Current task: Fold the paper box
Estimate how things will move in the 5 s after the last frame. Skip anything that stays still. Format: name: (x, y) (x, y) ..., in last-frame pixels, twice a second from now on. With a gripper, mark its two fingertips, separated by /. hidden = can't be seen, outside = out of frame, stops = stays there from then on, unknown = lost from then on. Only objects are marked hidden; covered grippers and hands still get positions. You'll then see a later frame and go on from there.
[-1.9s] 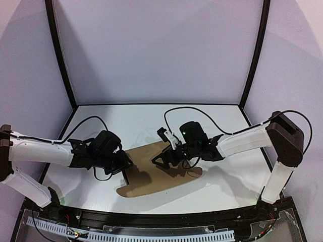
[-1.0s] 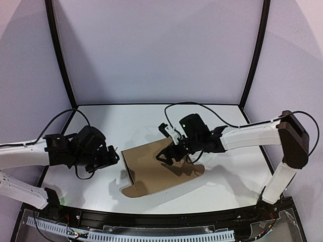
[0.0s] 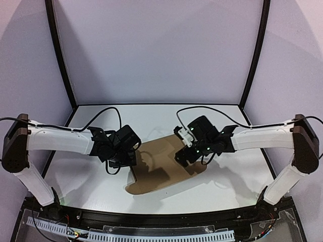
brown cardboard box: (162, 162) (162, 162) (165, 160) (166, 152) (166, 157) (166, 158) (166, 157) (166, 154) (166, 152) (162, 147) (159, 142)
left gripper: (136, 162)/(134, 165) (137, 165)/(135, 169) (151, 164)/(137, 174) (151, 157)/(139, 163) (155, 166)/(140, 171) (151, 158)/(135, 162) (150, 152)/(135, 156) (151, 150)/(139, 154) (152, 147)/(143, 151) (149, 142)/(141, 147) (147, 137)/(138, 143)
right gripper: (175, 158)/(177, 160) (186, 155)/(187, 158) (185, 157)/(187, 160) (188, 143)/(201, 147) (180, 139)/(194, 144) (193, 133)/(208, 137) (195, 133)/(209, 137) (189, 136)/(202, 142) (182, 138)/(194, 145) (168, 126)/(182, 133) (154, 115)/(169, 120)

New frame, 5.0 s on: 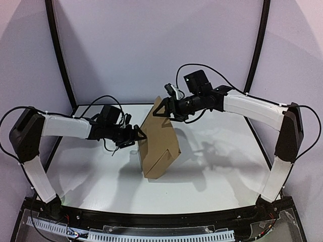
brown cardboard box: (158, 142) (149, 145) (146, 144) (145, 144) (146, 143) (146, 139) (148, 137) stops
left gripper: (146, 137)/(138, 143) (135, 138)/(127, 143) (126, 133)/(117, 141) (126, 132)/(115, 143) (137, 126)/(128, 137) (145, 118)/(139, 127) (154, 110)/(149, 117) (146, 110)/(141, 117) (126, 116)/(119, 121) (121, 122)/(114, 125) (122, 127)/(113, 130)
right gripper: (153, 114)/(168, 119) (135, 126)/(151, 129) (131, 114)/(150, 116) (145, 102)/(162, 105) (155, 107)/(169, 111) (165, 108)/(174, 111) (175, 105)/(182, 99) (178, 103)/(184, 93) (177, 104)/(179, 97) (175, 107)/(177, 102) (173, 106)/(175, 104)

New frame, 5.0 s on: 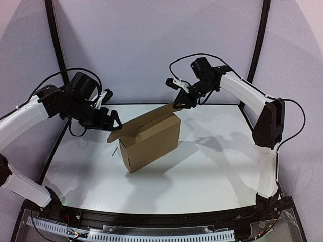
left gripper: (122, 127)/(113, 130) (118, 127)/(112, 130) (116, 132)/(112, 134) (110, 131)/(107, 133) (112, 125)/(110, 127) (115, 123)/(112, 126) (115, 122)/(113, 126) (115, 123)/(112, 127) (114, 124)/(112, 128) stops
right gripper: (173, 106)/(175, 104) (172, 106)/(175, 105) (173, 108)/(175, 107) (175, 111)/(177, 111) (175, 112)/(177, 113) (175, 112)/(177, 113) stops

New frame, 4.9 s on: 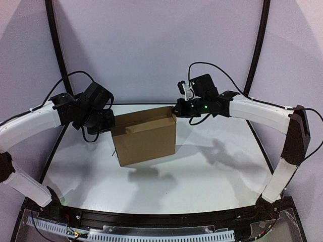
brown cardboard box: (144, 136) (145, 137) (145, 138) (147, 139) (152, 138) (152, 138) (152, 139) stops
left gripper: (115, 126)/(113, 129) (116, 130)/(114, 134) (117, 134)/(115, 137) (119, 135)/(116, 138) (124, 133)/(122, 136) (124, 134)/(121, 137) (125, 134)/(122, 137) (121, 129)/(113, 136) (117, 119)/(103, 131) (123, 114)/(110, 130) (125, 125)/(117, 136)
right gripper: (172, 111)/(174, 113) (173, 114)/(175, 116) (174, 116)/(176, 118) (172, 122)/(175, 122) (169, 111)/(185, 103) (155, 104)/(165, 100) (155, 115)/(165, 111) stops

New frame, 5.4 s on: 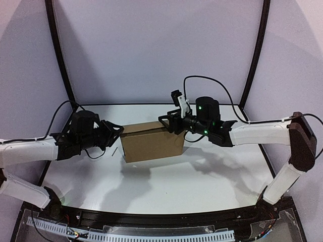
brown cardboard box: (153, 141) (155, 139) (156, 138) (159, 138) (162, 138) (162, 137) (163, 137) (163, 137) (164, 138) (167, 147) (169, 154)
left gripper: (124, 129)/(118, 138) (125, 126)/(121, 134) (127, 124)/(124, 131) (130, 126)/(127, 132) (132, 125)/(130, 131) (133, 125)/(131, 130) (133, 125)/(131, 130) (133, 125)/(131, 130) (137, 125)/(133, 132) (128, 114)/(124, 122) (118, 103)/(114, 112)
right gripper: (158, 118)/(168, 113) (161, 119)/(170, 114) (164, 118)/(173, 114) (168, 110)/(179, 106) (190, 111)/(200, 113) (188, 116)/(197, 120) (189, 118)/(196, 123) (189, 120)/(195, 125) (191, 121)/(197, 126) (196, 135)/(201, 139) (199, 146)/(203, 149)

